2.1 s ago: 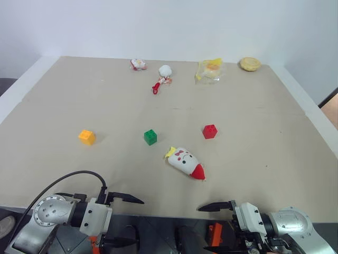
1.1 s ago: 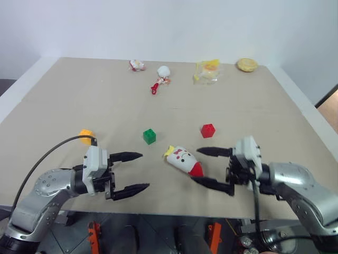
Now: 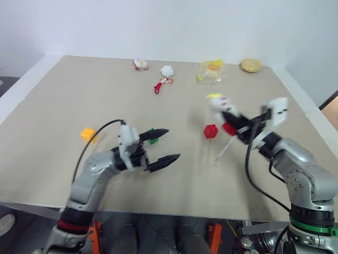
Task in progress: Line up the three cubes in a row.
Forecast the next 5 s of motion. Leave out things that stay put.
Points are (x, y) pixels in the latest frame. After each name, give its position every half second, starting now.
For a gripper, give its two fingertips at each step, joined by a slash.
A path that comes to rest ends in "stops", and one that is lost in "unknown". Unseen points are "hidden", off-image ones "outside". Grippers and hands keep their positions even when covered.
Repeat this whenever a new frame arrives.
white and red plush toy: (223, 113) (285, 132) (291, 138) stops
red cube: (210, 131) (210, 131) (210, 131) (210, 131) (210, 131) (206, 134) (198, 150) (196, 173) stops
left gripper: (169, 130)/(181, 155) (209, 120)/(224, 143) (206, 122)/(222, 145) (173, 126)/(188, 145) (172, 122)/(188, 141) (169, 129)/(183, 150) (162, 146)/(170, 171) (158, 162)/(162, 190) (146, 131)/(160, 151) (141, 126)/(156, 139) (146, 131)/(159, 139)
right gripper: (230, 111)/(221, 112) (288, 123)/(276, 133) (285, 124)/(268, 131) (232, 118)/(212, 119) (216, 125)/(203, 127) (206, 130)/(198, 135) (194, 145)/(189, 156) (189, 168)/(189, 181) (184, 148)/(186, 174) (181, 125)/(177, 148) (182, 121)/(176, 143)

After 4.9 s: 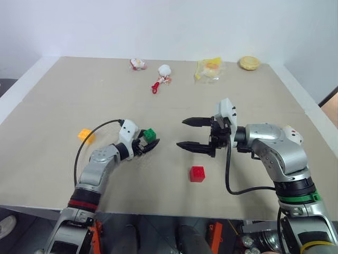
green cube: (150, 136) (148, 140) (156, 174) (161, 174) (166, 174) stops
yellow cube: (87, 137) (87, 137) (87, 137) (87, 137) (87, 137) (87, 137) (87, 137) (87, 137) (86, 137) (102, 145) (118, 153)
left gripper: (146, 130)/(160, 139) (147, 135)/(156, 142) (159, 167)/(162, 181) (165, 168)/(168, 181) (169, 167)/(173, 181) (171, 167)/(172, 186) (161, 149)/(166, 171) (109, 113)/(128, 120) (81, 123)/(101, 128) (100, 134)/(115, 141) (118, 146)/(128, 155)
right gripper: (182, 122)/(176, 143) (185, 120)/(179, 141) (194, 146)/(193, 174) (193, 147)/(193, 176) (193, 148)/(194, 177) (193, 149)/(194, 178) (190, 143)/(190, 170) (179, 117)/(172, 141) (172, 103)/(164, 127) (177, 112)/(171, 138) (182, 122)/(179, 150)

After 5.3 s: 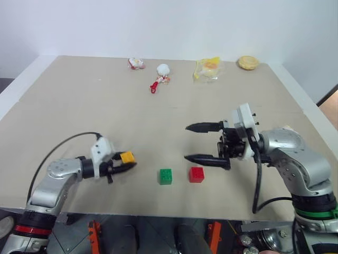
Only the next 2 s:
yellow cube: (127, 158) (137, 173) (139, 177) stops
left gripper: (129, 153)/(137, 163) (143, 167)/(146, 180) (147, 172)/(147, 186) (149, 169)/(147, 190) (134, 129)/(144, 143)
right gripper: (185, 128)/(184, 157) (188, 145)/(190, 177) (190, 148)/(192, 182) (190, 148)/(192, 181) (209, 126)/(199, 145)

